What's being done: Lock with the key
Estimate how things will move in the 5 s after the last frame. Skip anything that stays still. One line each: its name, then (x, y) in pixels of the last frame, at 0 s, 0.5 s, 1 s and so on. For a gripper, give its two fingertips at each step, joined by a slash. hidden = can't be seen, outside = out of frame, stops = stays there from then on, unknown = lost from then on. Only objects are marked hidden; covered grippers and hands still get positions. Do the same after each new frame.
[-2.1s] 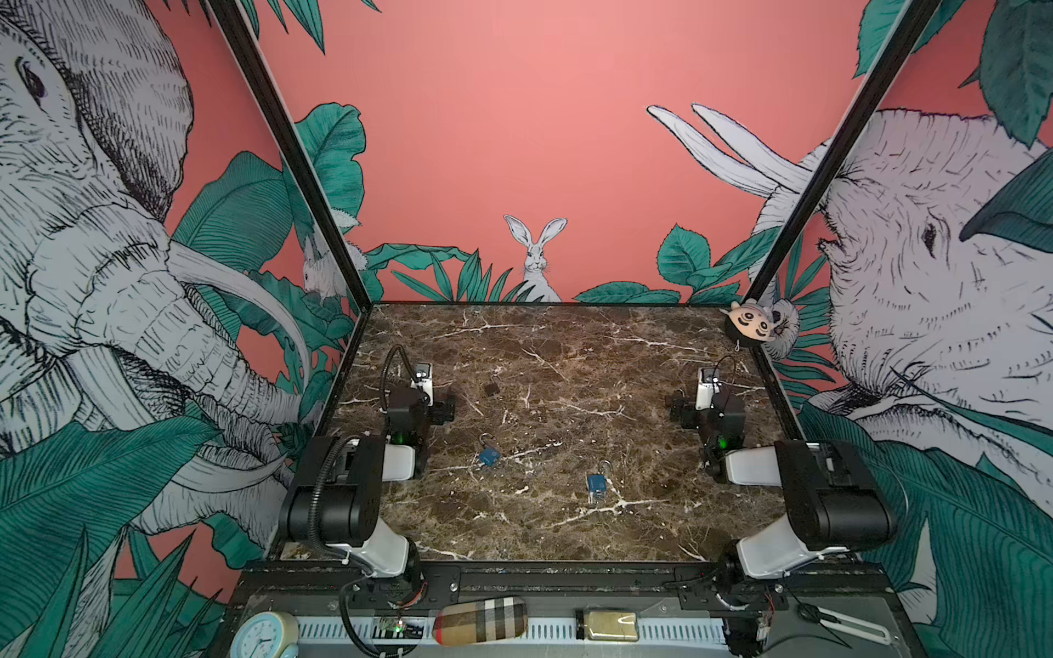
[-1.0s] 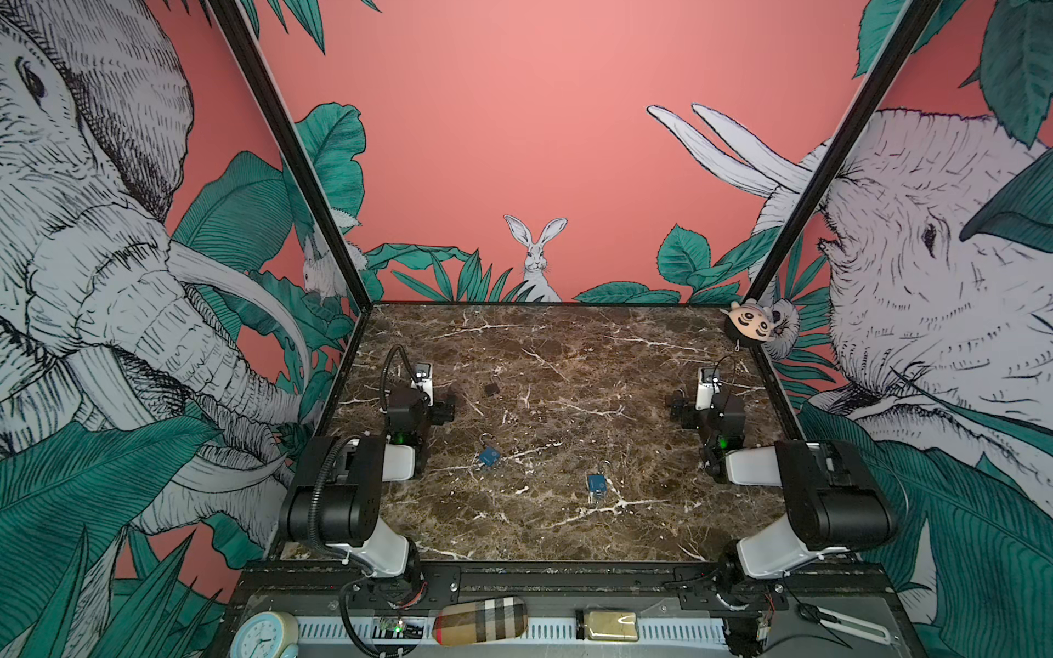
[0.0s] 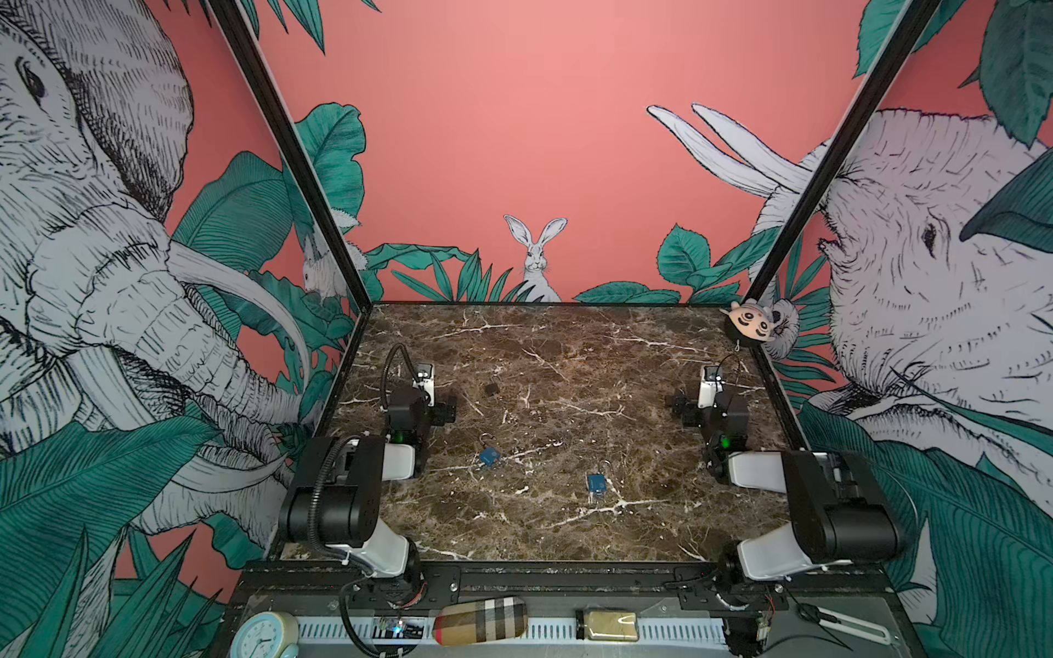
robot's left gripper: (410, 385)/(448, 389) (403, 361)/(444, 362) (394, 395)/(436, 383) (397, 431)/(437, 413) (418, 453)/(458, 434) (453, 469)/(492, 449) (464, 466)/(495, 447) (469, 465)/(494, 447) (469, 465)/(489, 452) (474, 462)/(485, 455) (487, 447)/(498, 439)
robot's right gripper: (677, 389)/(715, 390) (687, 376)/(728, 380) (656, 393)/(697, 398) (628, 443)/(668, 440) (611, 458)/(650, 448) (607, 449)/(646, 441) (612, 448)/(652, 442) (616, 455)/(656, 449) (611, 460)/(650, 453) (607, 462)/(644, 457) (587, 459)/(620, 457)

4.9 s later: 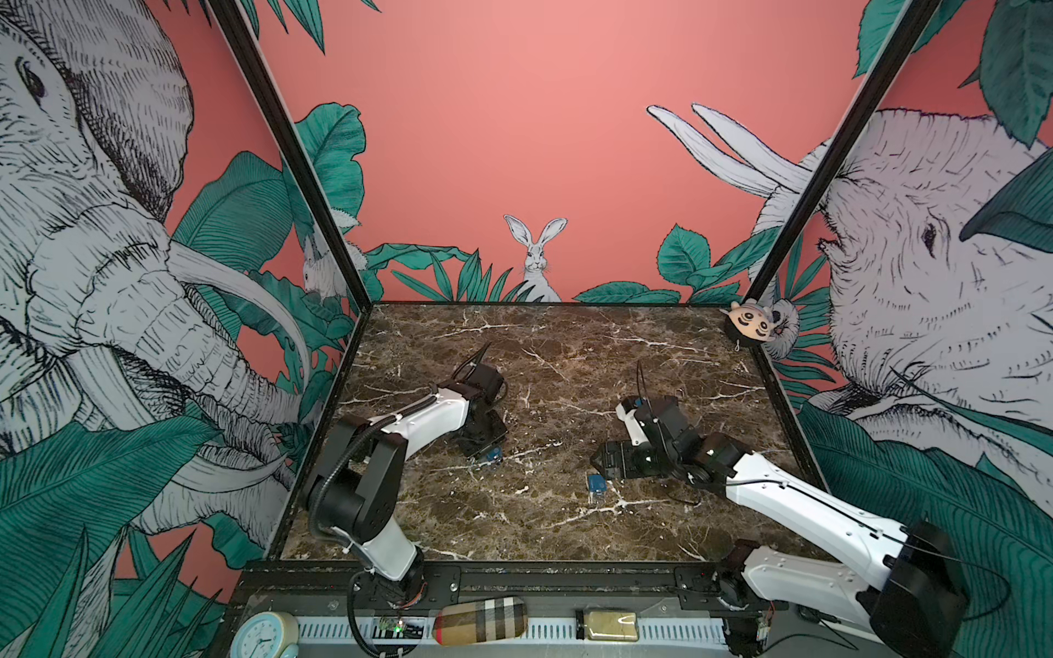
blue padlock with key: (492, 452) (500, 431) (499, 427) (497, 427) (491, 428) (488, 428) (487, 428) (499, 429) (528, 428) (550, 429) (541, 427)
robot's left gripper: (485, 452)/(496, 445) (494, 430)/(504, 421) (495, 423)/(504, 413) (492, 425)/(500, 414) (487, 432)/(495, 420) (487, 433)/(494, 421) (487, 434)/(493, 422) (482, 438)/(494, 414) (463, 424)/(492, 396) (473, 414)/(506, 405) (507, 403)/(532, 405)
robot's right gripper: (591, 461)/(626, 459) (536, 459)/(564, 456) (504, 446)/(522, 444) (501, 431)/(513, 430) (491, 431)/(500, 430) (489, 430)/(495, 430) (488, 432)/(492, 432) (490, 436)/(493, 436) (524, 418)/(527, 418) (551, 428)/(553, 429) (546, 425)/(547, 426)

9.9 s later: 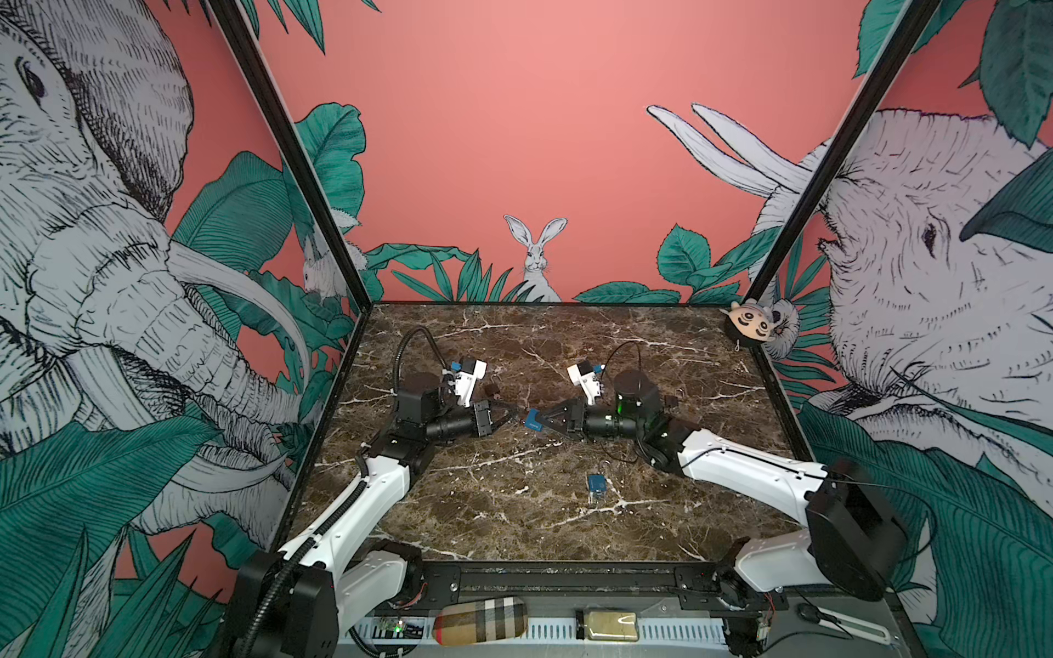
blue padlock with key: (535, 418) (530, 418) (525, 416) (519, 409) (514, 405) (512, 407) (512, 407) (514, 405) (517, 402) (522, 398) (525, 396)
robot's right gripper: (536, 420)/(538, 422) (534, 420)/(535, 422) (529, 418)/(530, 419) (521, 408)/(523, 409) (516, 405)/(517, 406) (515, 404)/(516, 406) (515, 405)/(516, 407) (517, 405)/(518, 406) (521, 404)/(522, 406) (531, 401)/(532, 402) (531, 397)/(532, 398)

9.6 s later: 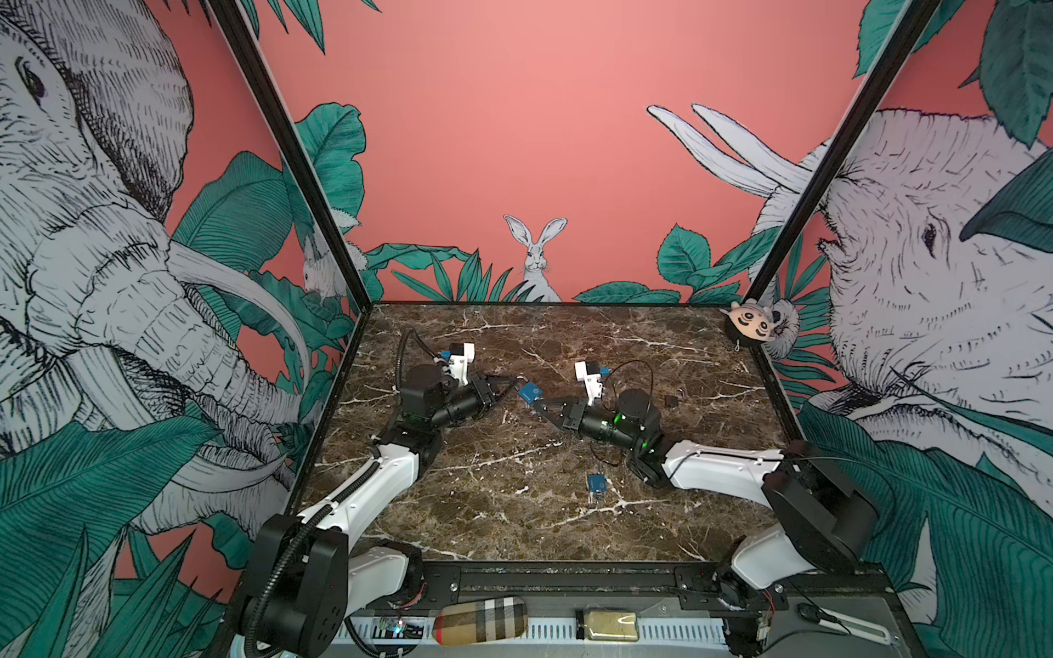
blue padlock with key: (528, 392) (528, 391) (528, 390) (516, 384) (519, 386) (541, 389) (576, 390) stops
robot's left gripper: (516, 379)/(516, 379) (514, 378)/(514, 378) (511, 379)/(512, 379) (497, 370)/(497, 370) (503, 379)/(503, 379) (525, 372)/(525, 372) (569, 373)/(569, 373) (571, 374)/(571, 374) (569, 379)/(569, 379) (562, 375)/(570, 373) (543, 358)/(556, 354)
robot's right gripper: (535, 406)/(535, 406) (538, 406)/(538, 406) (541, 408)/(541, 408) (547, 413)/(547, 413) (573, 413)/(573, 413) (608, 425)/(608, 425) (613, 429)/(613, 429) (622, 433)/(622, 433) (624, 434)/(624, 434) (627, 438)/(627, 438) (620, 419)/(621, 419)

